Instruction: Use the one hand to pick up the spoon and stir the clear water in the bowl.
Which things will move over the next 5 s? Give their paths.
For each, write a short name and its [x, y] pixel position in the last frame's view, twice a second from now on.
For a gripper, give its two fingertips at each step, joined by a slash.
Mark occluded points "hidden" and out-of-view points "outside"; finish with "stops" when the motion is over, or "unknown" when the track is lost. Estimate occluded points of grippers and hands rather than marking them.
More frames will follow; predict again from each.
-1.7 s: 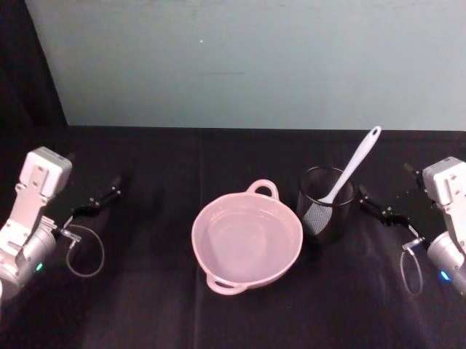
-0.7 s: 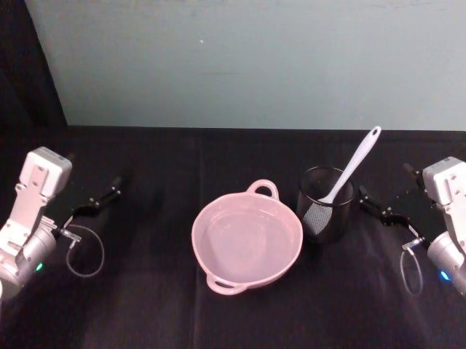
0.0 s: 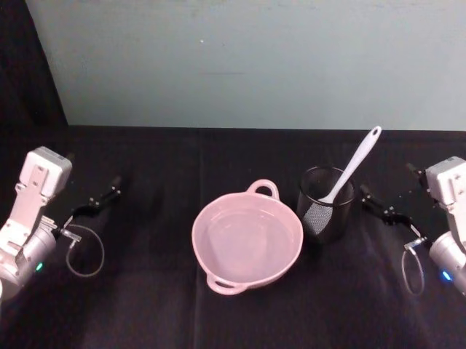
white spatula spoon: [341, 182] [341, 182] [341, 182] [341, 182] [341, 182] [341, 178] [342, 172] [340, 159] [337, 138] [338, 123] [336, 120]
robot's right gripper: [366, 191]/[408, 170] [384, 178]/[429, 162] [365, 158]/[400, 155] [344, 144]/[367, 152] [344, 145]/[364, 152] [347, 144]/[359, 147] [353, 151]/[357, 150] [352, 128]/[356, 126] [342, 107]/[347, 104] [342, 92]/[347, 88] [342, 93]/[347, 89]

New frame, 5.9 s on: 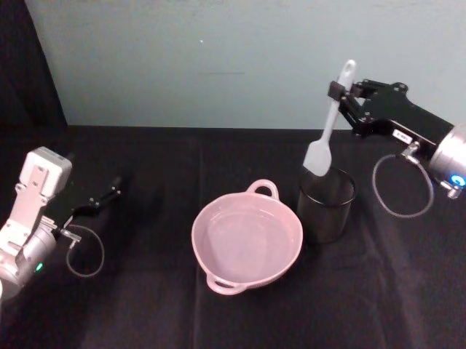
white spatula spoon: [331, 119] [301, 149] [271, 179] [242, 209] [246, 206] [251, 202] [256, 199] [232, 202] [241, 192] [267, 181] [244, 207]
robot's right gripper: [329, 91]/[334, 87] [260, 130]/[265, 125] [241, 168]/[245, 162] [236, 186]/[240, 181] [223, 171]/[227, 166] [263, 156]/[267, 152] [250, 176]/[255, 171] [222, 181]/[227, 176] [232, 162]/[236, 158] [262, 158]/[267, 154] [237, 185]/[241, 179]

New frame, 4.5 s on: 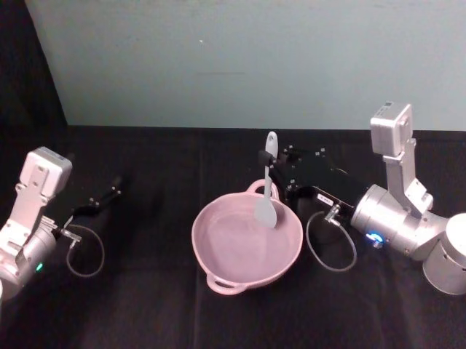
white spatula spoon: [267, 181] [244, 207] [224, 201] [254, 183] [259, 193] [227, 213] [232, 196] [257, 182] [254, 195] [240, 201] [232, 192]
robot's right gripper: [262, 158]/[267, 154] [237, 185]/[241, 179] [218, 178]/[223, 173] [249, 159]/[254, 155] [257, 173]/[262, 168] [219, 191]/[223, 185] [216, 174]/[221, 169] [261, 151]/[266, 146] [251, 175]/[255, 170] [219, 188]/[224, 183] [228, 170]/[232, 165]

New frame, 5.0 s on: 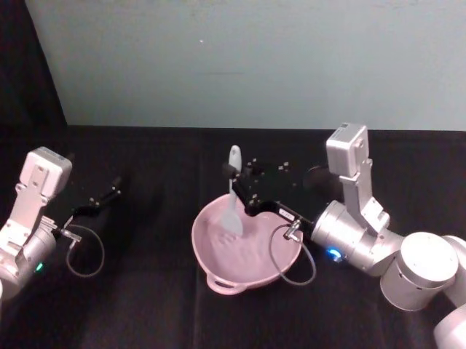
white spatula spoon: [232, 192] [261, 190] [240, 215] [217, 207] [255, 189] [259, 201] [234, 214] [232, 204] [261, 190] [251, 203] [224, 208]
robot's right gripper: [228, 170]/[232, 165] [256, 169]/[261, 165] [230, 195]/[235, 189] [211, 183]/[215, 178] [250, 161]/[255, 157] [259, 179]/[264, 174] [222, 196]/[226, 191] [218, 179]/[223, 174] [260, 162]/[264, 158] [240, 185]/[244, 179] [212, 190]/[216, 184]

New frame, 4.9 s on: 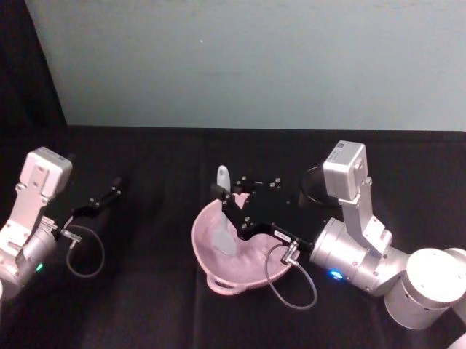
white spatula spoon: [224, 212] [224, 196] [258, 156] [281, 144] [320, 126] [329, 142] [327, 165] [326, 173] [326, 177] [331, 179] [335, 180]
robot's right gripper: [214, 191]/[219, 185] [217, 172]/[222, 166] [254, 130]/[259, 125] [276, 114]/[281, 109] [324, 95]/[329, 91] [328, 114]/[333, 111] [329, 137]/[334, 134] [328, 143]/[333, 141] [331, 146]/[335, 144] [331, 147]/[344, 143] [329, 156]/[355, 148]

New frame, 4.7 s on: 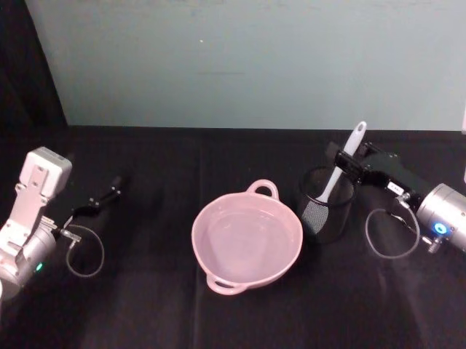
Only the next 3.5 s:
robot's right gripper: [331, 151]/[349, 145] [328, 159]/[357, 149] [337, 164]/[367, 154] [352, 169]/[383, 158] [382, 173]/[422, 154] [375, 175]/[415, 156] [377, 179]/[417, 162] [376, 179]/[417, 162]

